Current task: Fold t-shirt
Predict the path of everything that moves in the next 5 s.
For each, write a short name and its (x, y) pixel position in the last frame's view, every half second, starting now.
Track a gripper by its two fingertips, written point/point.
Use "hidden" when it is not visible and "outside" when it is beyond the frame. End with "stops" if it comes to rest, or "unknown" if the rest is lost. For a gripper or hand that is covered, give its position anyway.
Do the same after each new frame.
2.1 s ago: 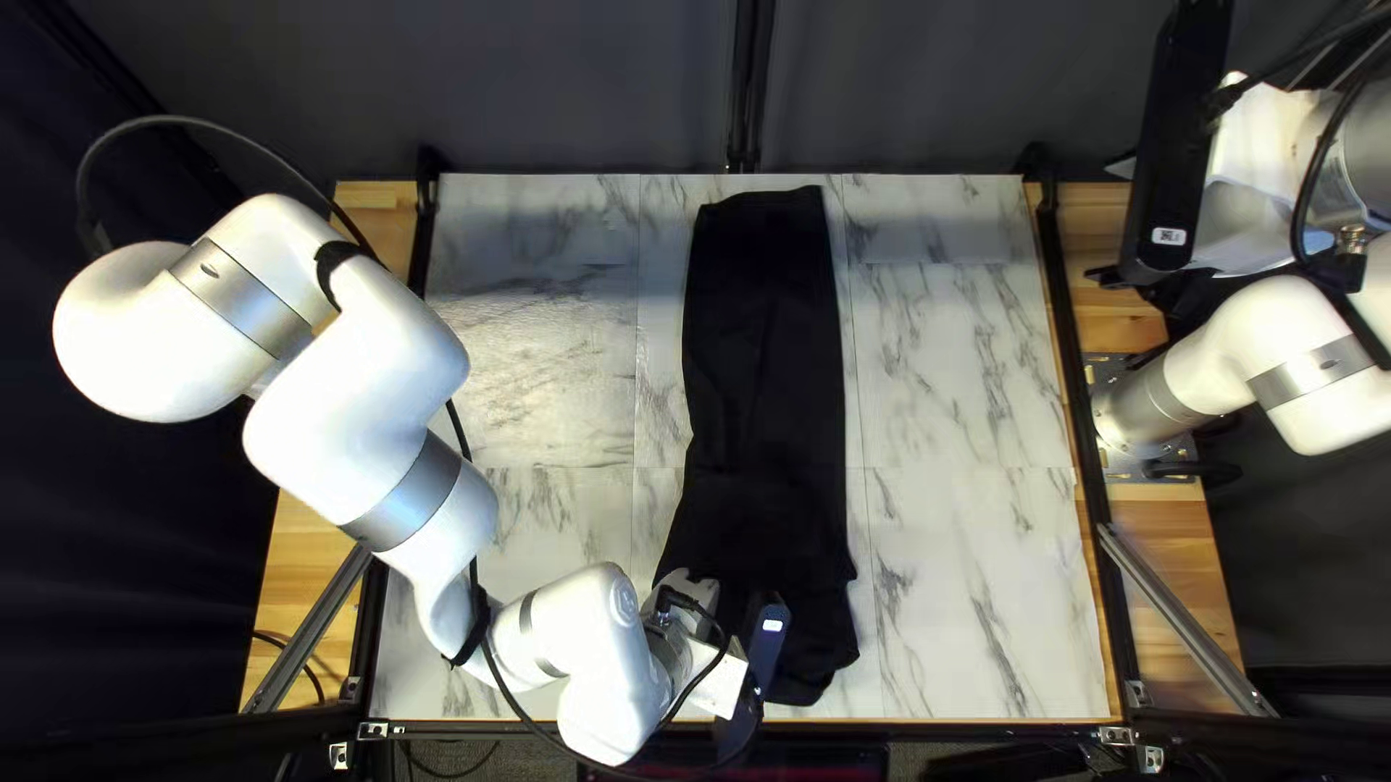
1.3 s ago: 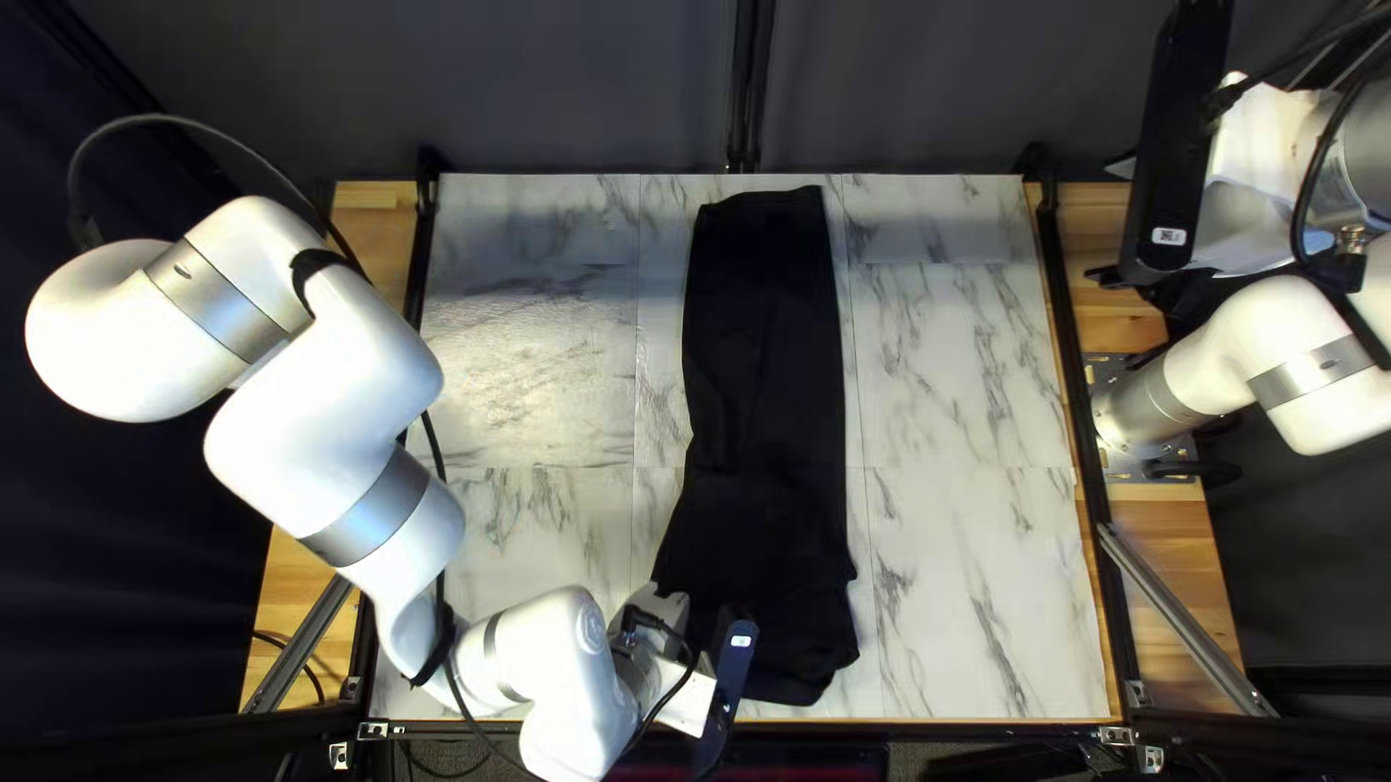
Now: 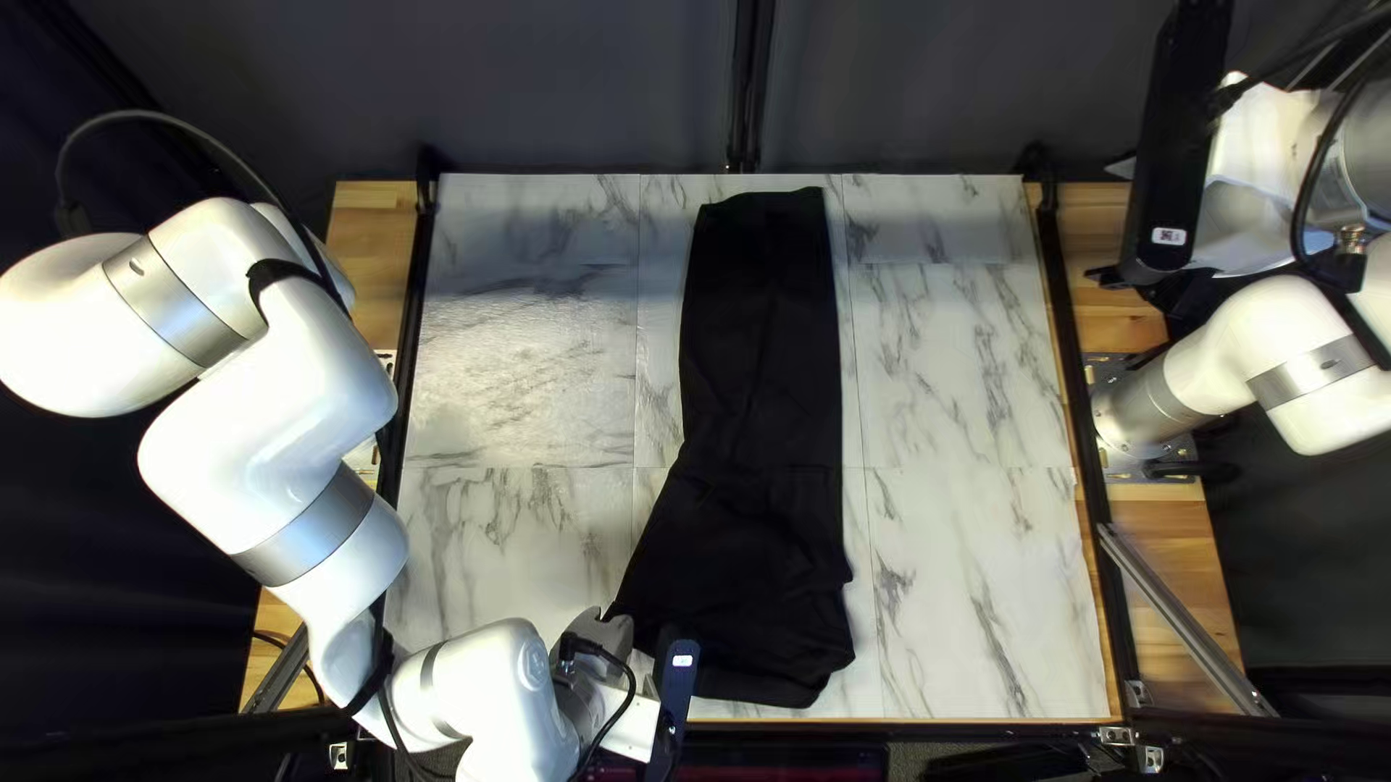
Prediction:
left gripper: (609, 610)/(606, 619) (600, 641)/(597, 654) (618, 623)/(610, 654) (673, 565)/(658, 610) (721, 555)/(696, 595) (770, 546)/(735, 581) (799, 526)/(763, 558) (796, 526)/(760, 559) (786, 528)/(751, 560) stops

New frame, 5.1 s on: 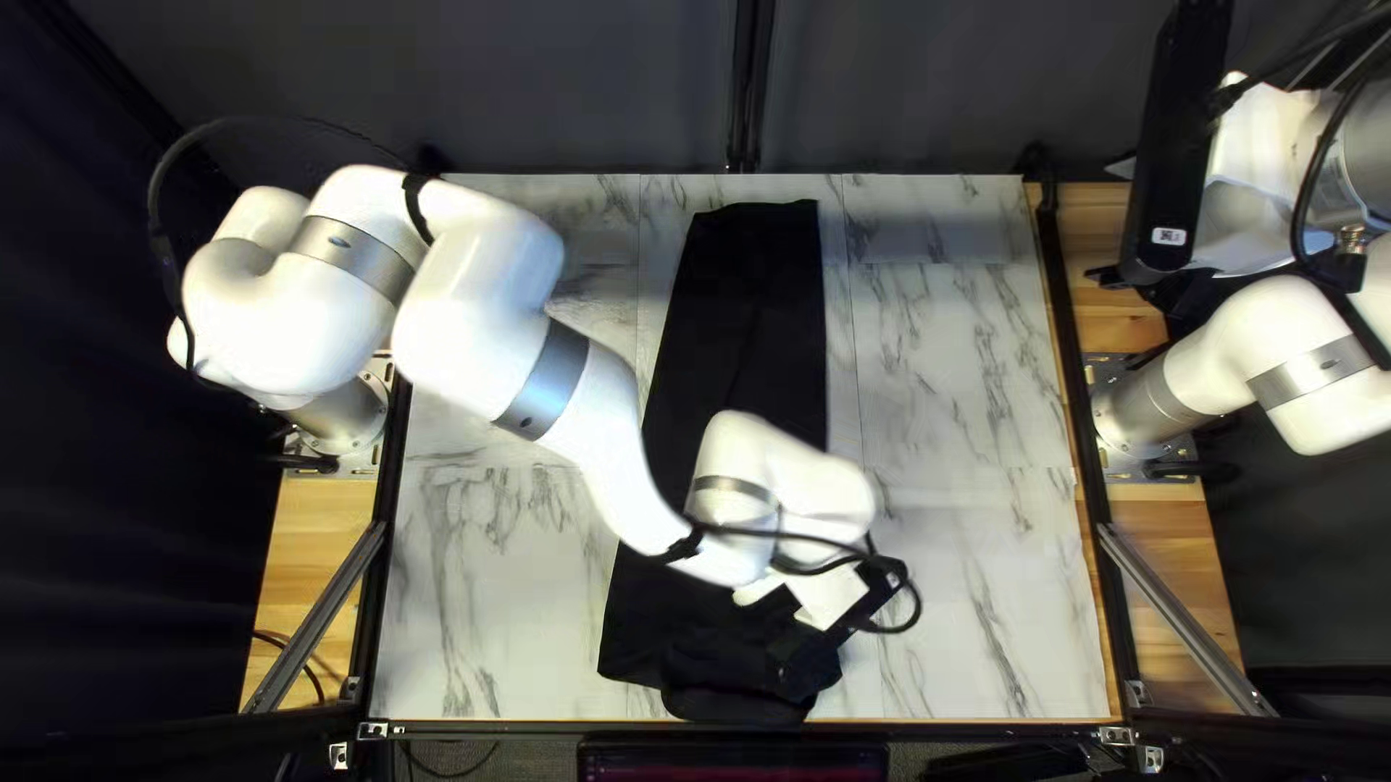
left gripper: (782, 528)/(748, 560) (762, 536)/(729, 573) (743, 528)/(715, 567) (726, 538)/(698, 577) (709, 548)/(681, 587) (692, 558)/(664, 597) (696, 563)/(670, 602) (708, 544)/(682, 584) (677, 489)/(651, 530) (681, 475)/(655, 516) (686, 461)/(660, 502)

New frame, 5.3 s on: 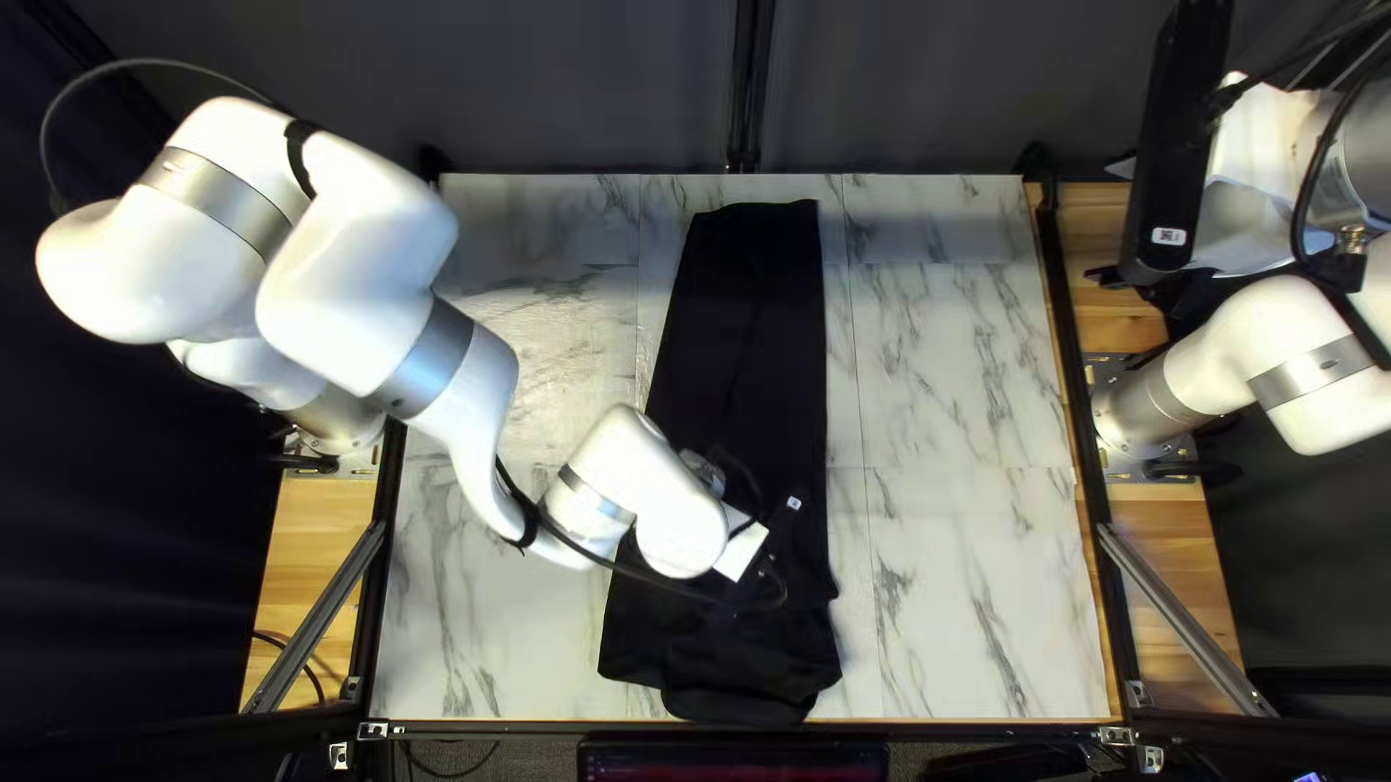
left gripper: (689, 452)/(663, 493) (699, 456)/(670, 496) (709, 460)/(677, 498) (703, 452)/(665, 513) (674, 428)/(632, 543) (658, 447)/(617, 570) (657, 520)/(627, 592) (657, 591)/(637, 612) (670, 587)/(655, 607) (682, 584)/(672, 602) (696, 576)/(688, 593)

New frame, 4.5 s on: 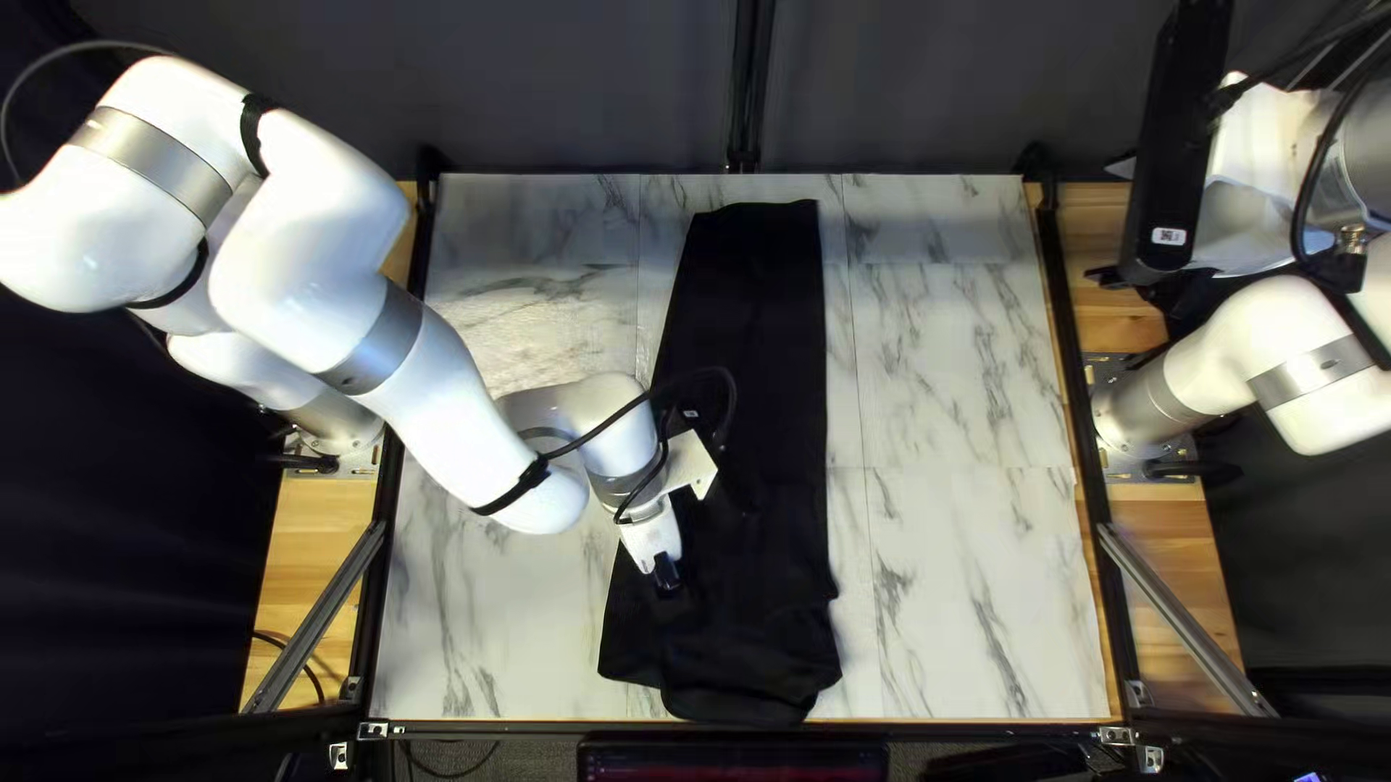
left gripper: (682, 584)/(672, 602) (695, 576)/(687, 594) (710, 551)/(705, 565) (711, 537)/(704, 550) (687, 589)/(676, 606) (694, 651)/(681, 668) (703, 579)/(692, 594) (698, 538)/(690, 551) (702, 536)/(695, 549) (714, 530)/(708, 543) (717, 528)/(711, 541)

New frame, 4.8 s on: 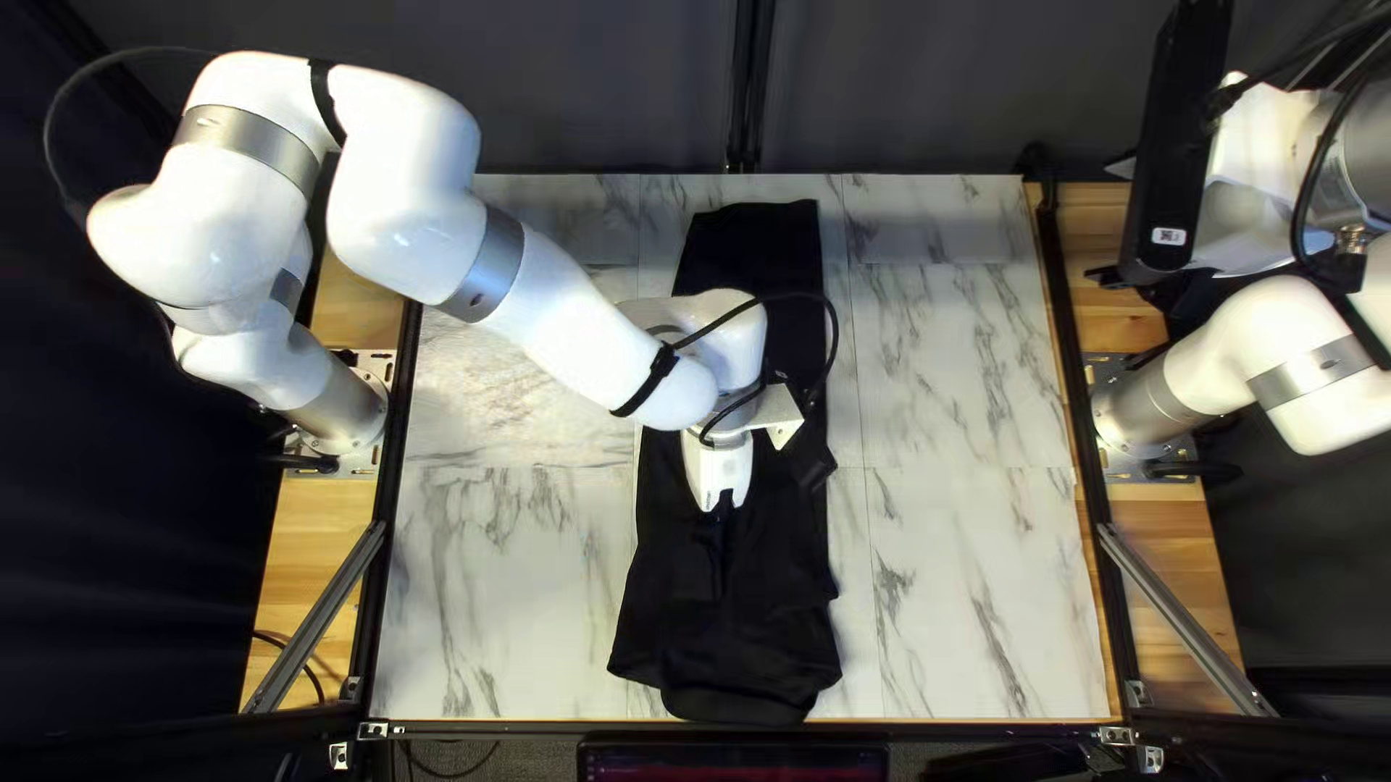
left gripper: (728, 523)/(722, 537) (701, 534)/(694, 547) (680, 535)/(672, 548) (680, 563)/(672, 576) (682, 582)/(674, 595) (693, 559)/(684, 571) (689, 537)/(680, 549) (687, 566)/(678, 580) (698, 621)/(688, 635) (704, 615)/(696, 625) (693, 600)/(687, 610)

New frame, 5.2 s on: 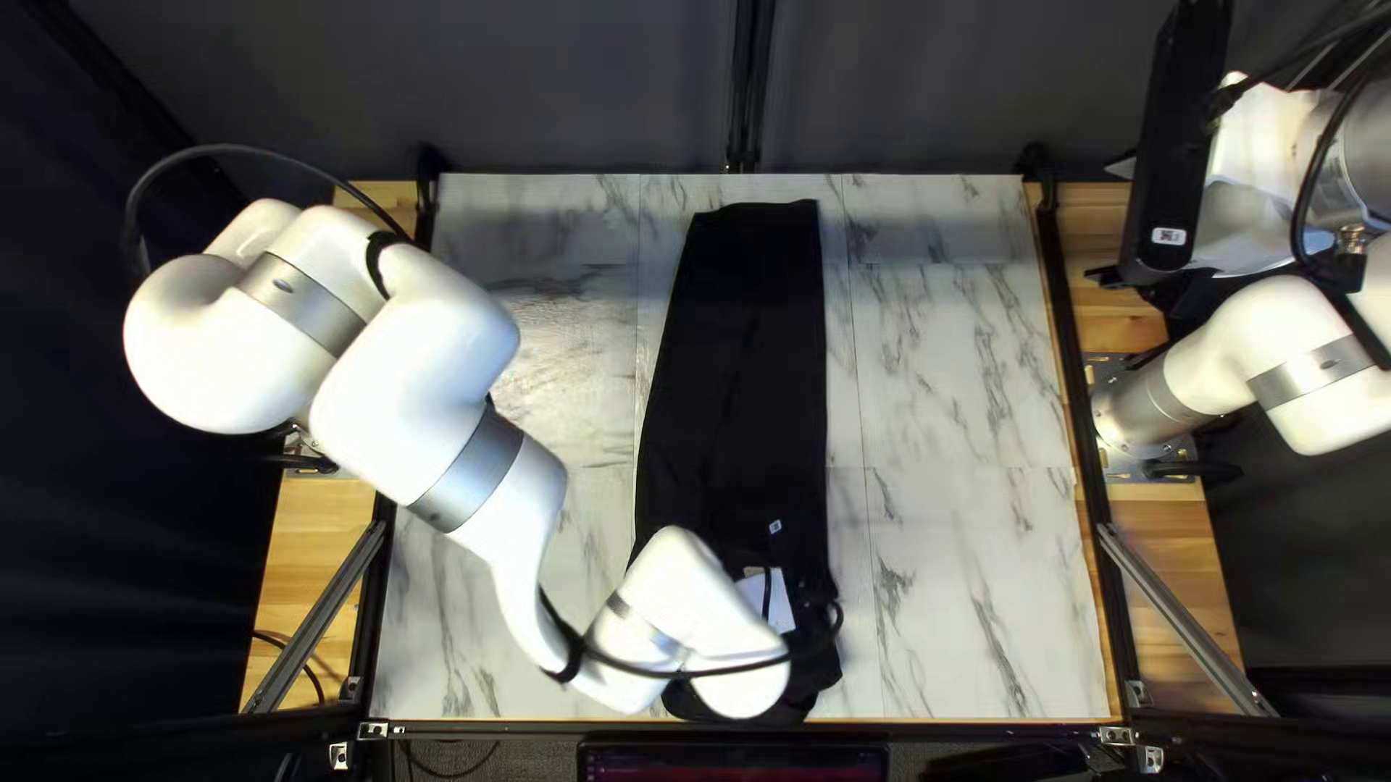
left gripper: (680, 595)/(674, 606) (676, 578)/(670, 591) (674, 573)/(667, 586) (667, 560)/(660, 574) (660, 546)/(654, 561) (659, 550)/(652, 564) (660, 559)/(651, 572) (661, 569)/(650, 580) (664, 570)/(654, 580) (667, 567)/(659, 577) (671, 565)/(665, 574)

